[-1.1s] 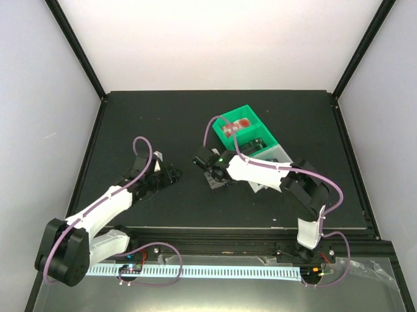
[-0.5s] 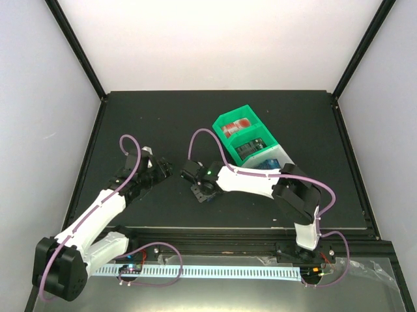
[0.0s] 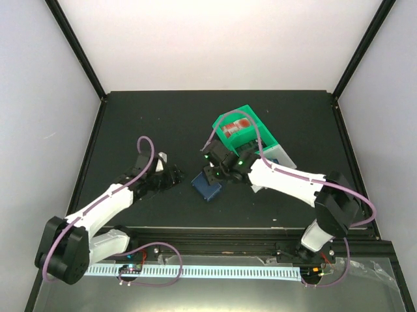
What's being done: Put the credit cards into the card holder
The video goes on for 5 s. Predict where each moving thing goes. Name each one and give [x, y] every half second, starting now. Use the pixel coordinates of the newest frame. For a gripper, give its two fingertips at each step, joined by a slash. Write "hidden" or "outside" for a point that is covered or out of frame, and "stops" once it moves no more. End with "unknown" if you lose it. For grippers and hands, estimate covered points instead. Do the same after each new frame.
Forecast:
left gripper: [184, 173]/[183, 177] [195, 183]/[194, 187] [197, 182]/[196, 187] [196, 182]/[195, 187] [198, 183]/[197, 188] [199, 183]/[198, 187] [198, 183]/[197, 187] [199, 183]/[197, 187] [198, 183]/[197, 188] stops
right gripper: [210, 184]/[217, 181] [216, 183]/[220, 180] [213, 183]/[218, 180] [213, 184]/[217, 181] [213, 186]/[218, 183] [212, 188]/[217, 185] [210, 191]/[215, 188] [208, 192]/[214, 189] [206, 193]/[212, 190] [206, 196]/[211, 192] [205, 198]/[211, 194]

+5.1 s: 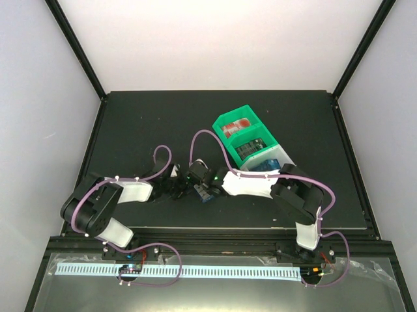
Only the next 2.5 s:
left gripper: [194, 184]/[193, 189] [195, 183]/[193, 189] [194, 178]/[193, 183] [190, 167]/[189, 173] [169, 159]/[169, 165] [141, 160]/[143, 166]
right gripper: [205, 198]/[210, 195] [204, 200]/[210, 197] [207, 196]/[214, 194] [220, 186]/[226, 184] [267, 173]/[271, 173] [319, 163]/[317, 169]

